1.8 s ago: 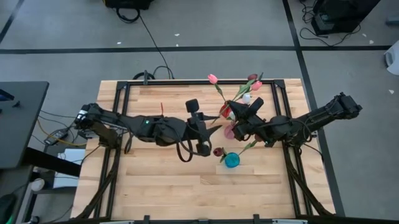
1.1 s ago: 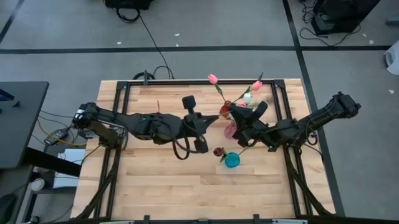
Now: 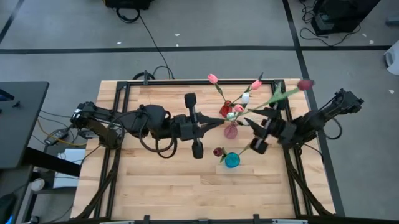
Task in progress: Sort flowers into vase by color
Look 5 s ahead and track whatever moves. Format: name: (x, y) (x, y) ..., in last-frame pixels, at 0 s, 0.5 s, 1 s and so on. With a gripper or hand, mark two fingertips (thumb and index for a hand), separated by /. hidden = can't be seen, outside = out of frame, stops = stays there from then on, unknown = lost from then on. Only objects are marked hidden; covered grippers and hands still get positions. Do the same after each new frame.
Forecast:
dark red tulip with broad leaves: (276, 99) (282, 108) (287, 111) (290, 114) (291, 121) (284, 143) (269, 157) (263, 152) (257, 148) (251, 148) (246, 151)
blue glass vase: (232, 160) (232, 160) (232, 160) (232, 160) (232, 160) (232, 160) (232, 160) (232, 160) (232, 160) (234, 164) (238, 170)
dark red tulip: (221, 154) (221, 154) (221, 154) (221, 154) (221, 154) (221, 154) (221, 154) (221, 154) (221, 154) (223, 159) (228, 169)
robot's left gripper: (224, 121)/(224, 121) (226, 126)/(226, 126) (225, 126)/(226, 126) (225, 122)/(225, 124) (206, 123)/(206, 134) (195, 141)/(194, 150) stops
robot's right gripper: (244, 117)/(248, 109) (250, 122)/(252, 114) (259, 120)/(260, 113) (260, 117)/(260, 116) (262, 128)/(262, 127) (269, 154)/(269, 154) (252, 168)/(252, 167) (247, 157)/(247, 156) (244, 155)/(244, 154) (242, 156)/(242, 155) (244, 165)/(243, 159)

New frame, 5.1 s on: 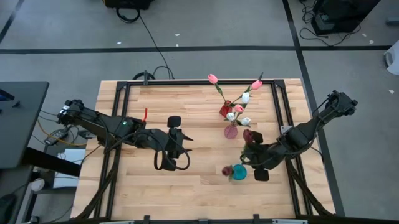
dark red tulip with broad leaves: (245, 151) (239, 159) stops
dark red tulip: (229, 171) (236, 179) stops
robot's left gripper: (193, 140)/(192, 149) (193, 139)/(192, 148) (199, 139)/(199, 148) (191, 138)/(190, 147) (178, 133)/(179, 141) (166, 125)/(167, 133) (162, 126)/(163, 132) (162, 129)/(163, 135) (163, 133)/(163, 139) stops
robot's right gripper: (243, 164)/(242, 158) (245, 168)/(244, 161) (251, 167)/(249, 160) (259, 157)/(257, 150) (258, 147)/(256, 141) (251, 144)/(250, 140) (248, 139)/(247, 136) (244, 143)/(243, 140) (249, 139)/(248, 136) (247, 132)/(246, 129) (247, 132)/(246, 129)

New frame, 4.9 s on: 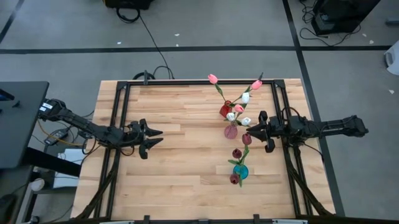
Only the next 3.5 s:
human hand: outside outside outside outside outside (0, 217)/(3, 211) (0, 210)/(5, 205) (0, 209)/(8, 204)

